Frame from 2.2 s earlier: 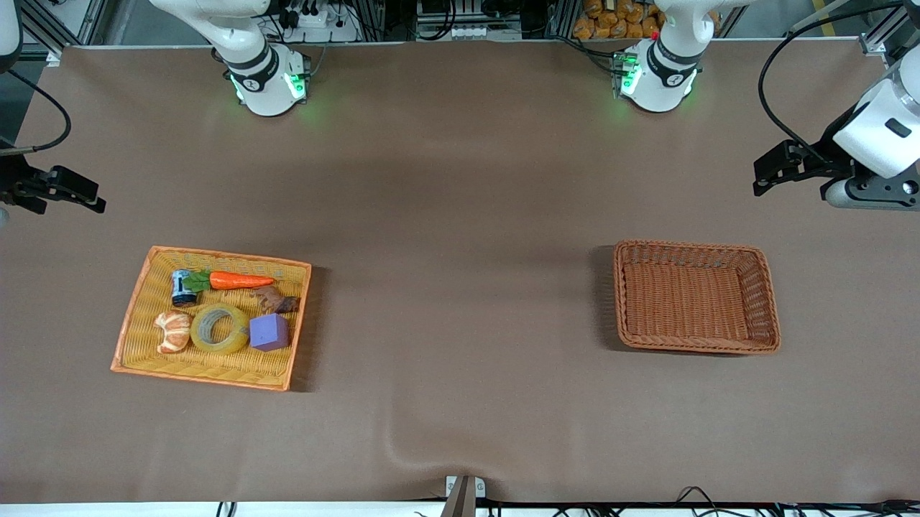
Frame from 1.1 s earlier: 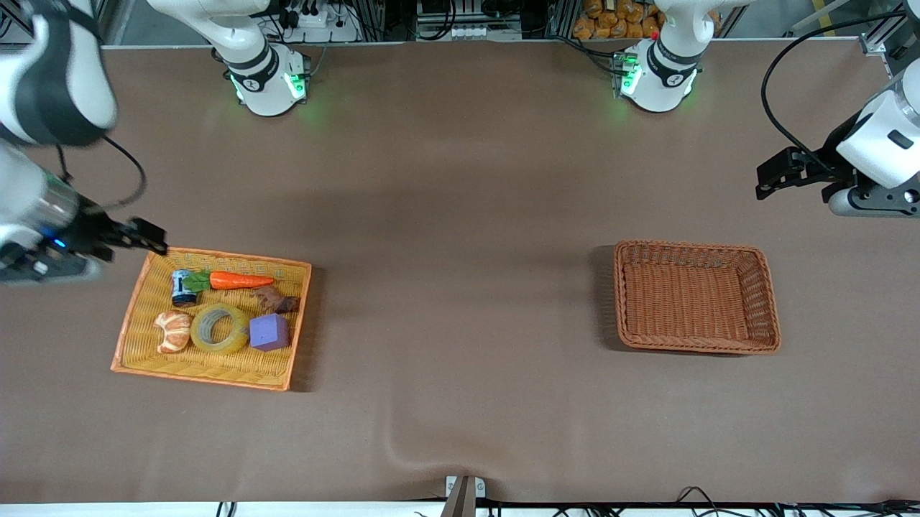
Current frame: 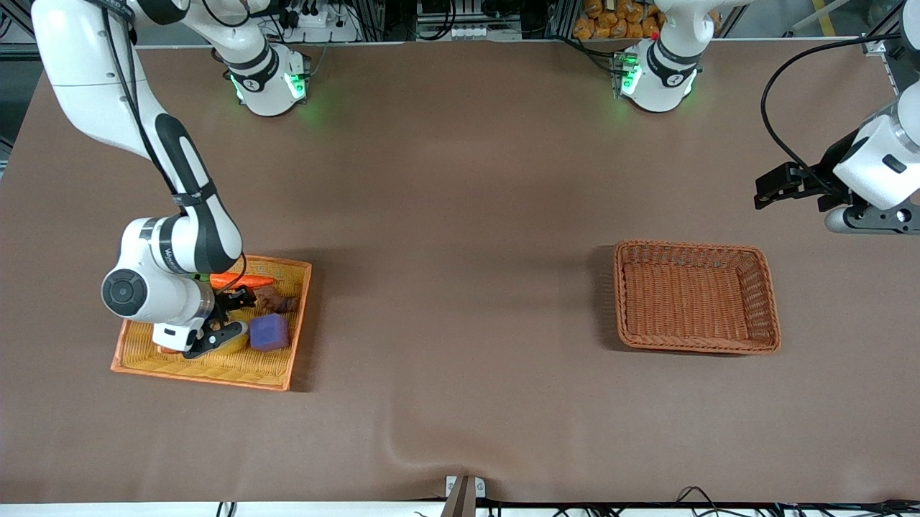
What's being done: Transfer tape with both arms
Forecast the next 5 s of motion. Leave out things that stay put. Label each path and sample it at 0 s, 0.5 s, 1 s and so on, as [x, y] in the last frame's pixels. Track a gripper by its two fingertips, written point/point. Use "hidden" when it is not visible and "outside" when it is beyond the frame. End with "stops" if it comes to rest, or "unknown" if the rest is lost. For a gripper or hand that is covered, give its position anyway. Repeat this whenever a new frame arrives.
yellow tape roll: [220, 329] [226, 323] [295, 312] [378, 300] [460, 289] [472, 287] stops
robot's left gripper: [758, 204]/[817, 206] [755, 210]/[812, 212] [752, 214]/[809, 216] [752, 215]/[808, 217] [753, 216]/[809, 217] [753, 216]/[809, 218] [647, 253]/[698, 258] [512, 279]/[556, 275] [478, 284]/[517, 280] [471, 286]/[507, 281] [484, 288]/[497, 286]
robot's right gripper: [224, 317]/[250, 303] [238, 307]/[247, 303] [252, 306]/[261, 301] [413, 282]/[423, 279] [488, 279]/[497, 277] [451, 289]/[482, 285] [298, 301]/[344, 303] [141, 268]/[189, 269] [63, 209]/[114, 213] [37, 186]/[95, 188] [31, 192]/[90, 193]

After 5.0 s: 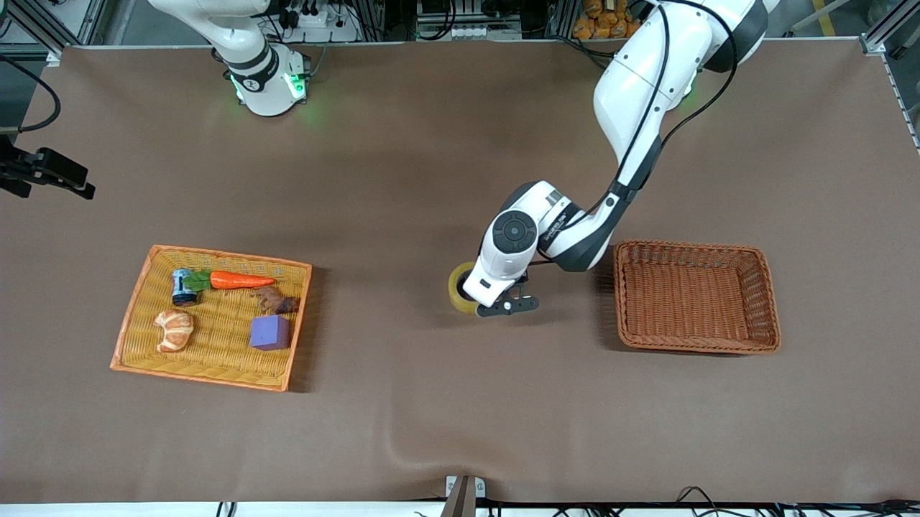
yellow tape roll: [473, 287] [518, 307] [607, 309] [699, 307] [695, 302] stops
robot's left gripper: [485, 288]/[497, 286] [529, 304]/[538, 302] [643, 308]/[653, 306] [716, 305]/[725, 303] [705, 301]/[720, 299] [748, 306]/[794, 299] [794, 238]/[856, 231] [794, 216]/[858, 211] [800, 186]/[867, 187] [792, 182]/[857, 184] [794, 183]/[859, 184]

